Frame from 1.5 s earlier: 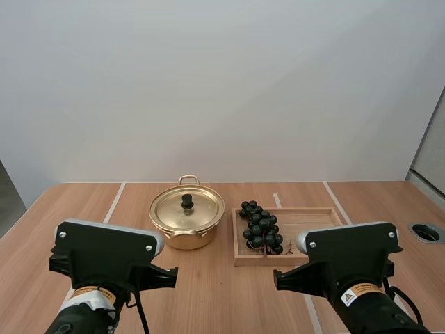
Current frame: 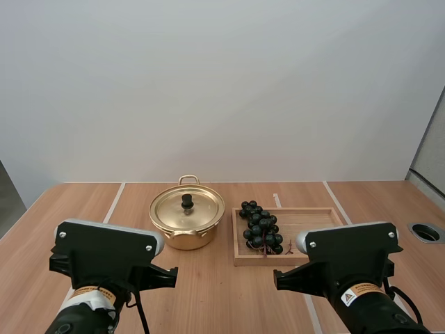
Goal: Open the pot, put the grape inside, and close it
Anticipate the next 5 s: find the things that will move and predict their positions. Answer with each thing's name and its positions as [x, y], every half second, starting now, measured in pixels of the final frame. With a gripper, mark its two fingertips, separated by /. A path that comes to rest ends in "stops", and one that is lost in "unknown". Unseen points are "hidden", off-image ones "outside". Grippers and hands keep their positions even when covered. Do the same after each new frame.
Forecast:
robot's left gripper: [135, 240]/[135, 240] [135, 240]/[135, 240] [135, 240]/[135, 240] [135, 240]/[135, 240] [135, 240]/[135, 240] [122, 189]/[122, 189] [91, 102]/[91, 102] [110, 83]/[110, 83] [166, 150]/[166, 150] [169, 161]/[169, 161] [157, 152]/[183, 172]
robot's right gripper: [313, 248]/[313, 248] [313, 248]/[313, 248] [313, 248]/[313, 248] [313, 248]/[313, 248] [313, 248]/[313, 248] [320, 214]/[320, 214] [337, 131]/[337, 131] [313, 111]/[313, 111] [298, 134]/[298, 134] [288, 138]/[288, 138] [271, 147]/[304, 135]

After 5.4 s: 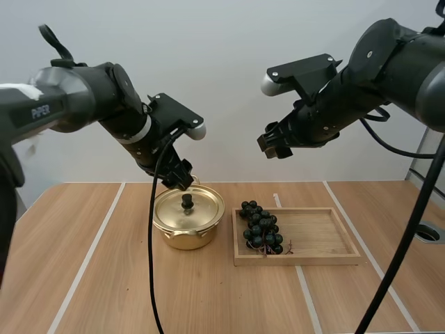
gold pot lid with black knob: [187, 207] [187, 207] [187, 207] [186, 203] [183, 181] [177, 138] [178, 111] [178, 107] [178, 107] [173, 93] [161, 57]
bunch of dark grapes: [261, 228] [261, 228] [261, 228] [261, 228] [261, 228] [261, 228] [261, 228] [263, 226] [264, 225] [256, 218] [240, 202]
robot's left gripper: [166, 168]/[189, 187] [181, 179]/[201, 196] [183, 196]/[202, 211] [190, 199]/[197, 204] [186, 177]/[194, 182] [179, 121]/[189, 128] [178, 93]/[190, 100] [178, 90]/[189, 98] [178, 91]/[189, 98] [178, 90]/[189, 98] [164, 35]/[178, 45]
robot's right gripper: [268, 152]/[301, 141] [264, 159]/[296, 149] [264, 159]/[296, 149] [264, 159]/[296, 150] [261, 184]/[293, 176] [260, 218]/[290, 213] [252, 232]/[281, 229] [252, 244]/[279, 238] [259, 243]/[275, 239] [259, 224]/[275, 220] [261, 205]/[278, 200]

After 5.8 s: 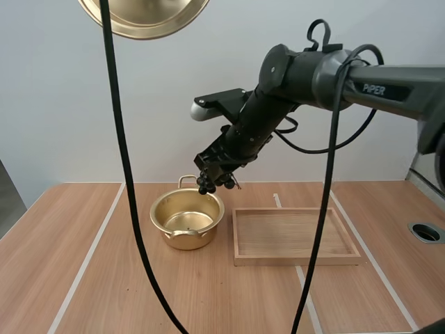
gold pot lid with black knob: [143, 0] [140, 0] [142, 0] [142, 0] [142, 0] [143, 0] [143, 0] [144, 0] [146, 0] [155, 24] [172, 76]
bunch of dark grapes: [214, 175] [194, 201] [190, 199] [192, 210] [189, 217] stops
robot's left gripper: outside outside outside outside outside outside outside outside outside outside [167, 65]/[182, 71]
robot's right gripper: [209, 176]/[225, 170] [188, 202]/[202, 195] [185, 201]/[199, 195] [184, 216]/[198, 209] [184, 227]/[198, 221] [184, 233]/[198, 227] [179, 233]/[202, 222] [173, 204]/[197, 193] [192, 165]/[218, 151] [252, 132]/[282, 121] [306, 118]/[339, 108]

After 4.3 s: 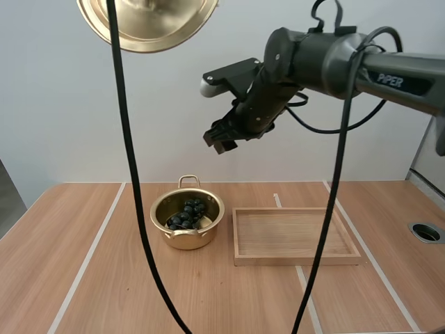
gold pot lid with black knob: [147, 0] [164, 52] [175, 123] [179, 181] [181, 197] [181, 200] [182, 203] [183, 205] stops
robot's left gripper: outside [158, 15]/[175, 22] [169, 77]/[183, 83] [181, 174]/[191, 179] [182, 186]/[192, 191] [183, 185]/[192, 190] [185, 193]/[194, 198] [185, 193]/[194, 198] [187, 195]/[196, 200] [188, 195]/[197, 200] [184, 191]/[204, 201]
robot's right gripper: [214, 151]/[241, 139] [293, 122]/[325, 112] [307, 116]/[340, 107] [320, 108]/[320, 108] [318, 108]/[318, 108] [316, 107]/[316, 107] stops

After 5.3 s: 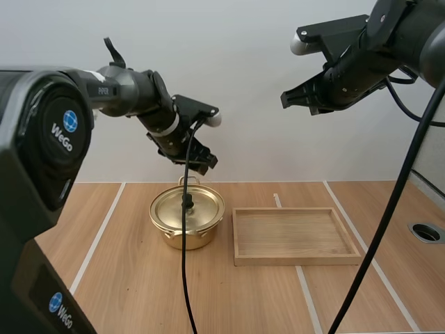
robot's left gripper: [186, 161]/[207, 170] [176, 99]/[196, 109] [175, 72]/[175, 72] [162, 57]/[162, 57] [147, 100]/[147, 100] [114, 132]/[114, 132] [117, 178]/[117, 178] [133, 227]/[133, 227] [134, 237]/[134, 237] [134, 237]/[134, 237] [130, 233]/[130, 233]
robot's right gripper: [314, 109]/[315, 109] [314, 109]/[314, 109] [303, 109]/[303, 109] [288, 101]/[288, 101] [292, 126]/[292, 126] [299, 153]/[299, 153] [301, 181]/[301, 181] [312, 201]/[312, 201] [315, 229]/[315, 229] [318, 231]/[318, 231] [315, 244]/[315, 244]

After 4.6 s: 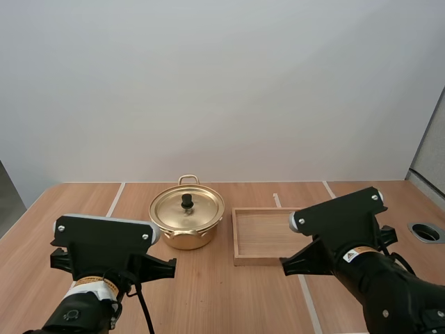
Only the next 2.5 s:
robot's left gripper: [134, 237]/[134, 237] [127, 229]/[127, 229] [119, 227]/[119, 227] [118, 240]/[118, 240] stops
robot's right gripper: [319, 236]/[319, 236] [315, 240]/[315, 240] [309, 247]/[309, 247] [317, 249]/[317, 249] stops

